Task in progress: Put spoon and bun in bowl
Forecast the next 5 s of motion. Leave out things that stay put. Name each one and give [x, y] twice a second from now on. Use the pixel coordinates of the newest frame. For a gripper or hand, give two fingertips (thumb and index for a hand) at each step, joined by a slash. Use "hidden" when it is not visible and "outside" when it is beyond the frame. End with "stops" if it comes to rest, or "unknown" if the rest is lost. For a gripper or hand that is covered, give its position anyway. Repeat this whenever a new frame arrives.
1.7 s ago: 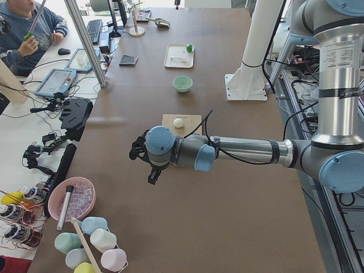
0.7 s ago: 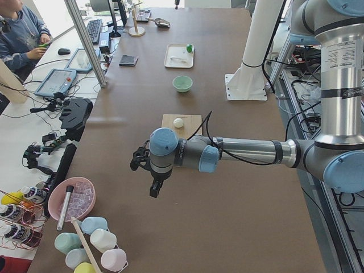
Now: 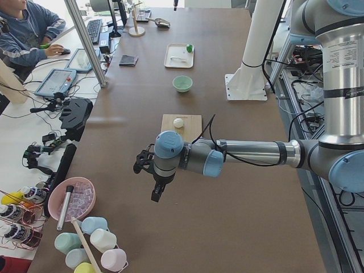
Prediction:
white spoon: [179, 59] [179, 59] [179, 59] [179, 59] [179, 59] [178, 59] [178, 60] [177, 63] [177, 69] [177, 73] [178, 78]
left gripper: [155, 201]/[156, 197] [155, 198]/[156, 195] [155, 197]/[156, 194] [154, 197]/[155, 193] [154, 196]/[155, 193] [153, 196]/[154, 192] [153, 195]/[154, 192] [153, 195]/[154, 192] [152, 195]/[154, 191] [157, 176]/[159, 173] [162, 158]/[164, 154]
right gripper: [175, 11]/[175, 10] [170, 23]/[171, 21] [172, 35]/[173, 33] [175, 47]/[176, 45] [179, 59]/[179, 57] [177, 60]/[177, 58] [176, 61]/[176, 60] [175, 64]/[175, 63] [174, 70]/[174, 68] [173, 65]/[174, 63] [173, 60]/[173, 58]

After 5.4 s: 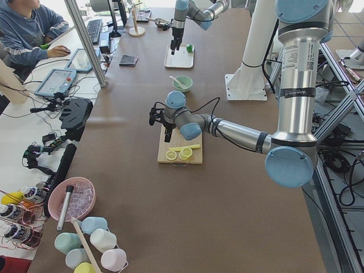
white round bun: hidden hidden [179, 120] [180, 103] [181, 80] hidden hidden hidden [183, 86] stops
left gripper: [167, 142]/[168, 139] [172, 133]/[173, 130] [178, 124]/[178, 120] [180, 105]/[180, 102] [181, 82]/[181, 79] [177, 90]/[178, 87] [173, 98]/[174, 96] [159, 135]/[160, 131] [149, 164]/[150, 160] [150, 175]/[152, 172] [152, 186]/[153, 183]
right gripper: [172, 55]/[173, 53] [172, 52]/[172, 50] [171, 50]/[171, 48] [170, 47]/[170, 46] [169, 46]/[169, 44] [169, 43]/[169, 42] [168, 41]/[168, 39] [166, 25]/[166, 23] [165, 13]/[165, 11] [166, 11]/[166, 10] [167, 9]/[167, 8]
hand in image (person's right) on the left: [65, 54]/[70, 51] [65, 54]/[70, 51] [65, 54]/[70, 51] [65, 54]/[70, 51] [65, 55]/[70, 52] [65, 55]/[70, 52] [65, 55]/[70, 52] [38, 26]/[44, 24] [19, 6]/[25, 4] [19, 9]/[25, 7] [19, 12]/[24, 9]

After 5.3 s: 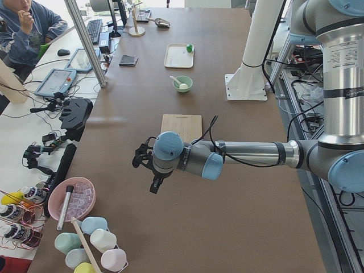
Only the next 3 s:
left gripper: [153, 193]/[154, 189] [153, 194]/[154, 191] [153, 195]/[155, 192] [156, 197]/[157, 194] [159, 200]/[160, 196] [163, 202]/[164, 198] [170, 202]/[171, 198]
right gripper: [167, 8]/[168, 7] [168, 7]/[169, 6] [169, 7]/[169, 6] [170, 7]/[171, 6] [172, 8]/[173, 7] [174, 9]/[175, 8] [177, 11]/[177, 10]
hand in image (person's right) on the left: [19, 14]/[23, 11] [30, 29]/[33, 28] [40, 45]/[43, 46] outside outside outside [3, 13]/[1, 9]

